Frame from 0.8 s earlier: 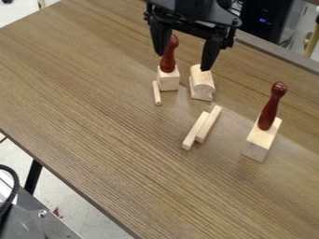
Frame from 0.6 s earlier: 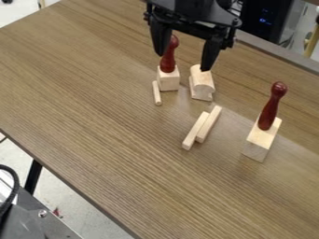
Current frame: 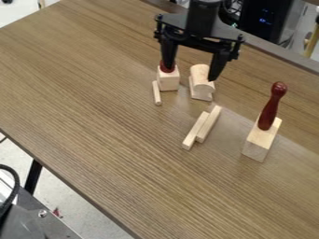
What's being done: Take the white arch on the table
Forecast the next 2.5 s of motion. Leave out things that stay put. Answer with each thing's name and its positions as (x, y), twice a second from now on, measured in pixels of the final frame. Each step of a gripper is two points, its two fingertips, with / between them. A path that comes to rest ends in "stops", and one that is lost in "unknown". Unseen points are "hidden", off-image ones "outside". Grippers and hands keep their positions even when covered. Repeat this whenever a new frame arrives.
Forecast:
white wooden arch: (202, 83) (202, 83) (201, 83) (198, 84) (195, 84) (193, 85)
short red wooden pawn: (168, 52) (168, 52) (166, 51) (159, 47) (152, 43) (146, 40)
black robot gripper: (168, 69)/(211, 81) (185, 65)/(225, 75) (193, 65)/(230, 74) (187, 73)/(221, 81) (181, 80)/(213, 88) (177, 86)/(206, 93)

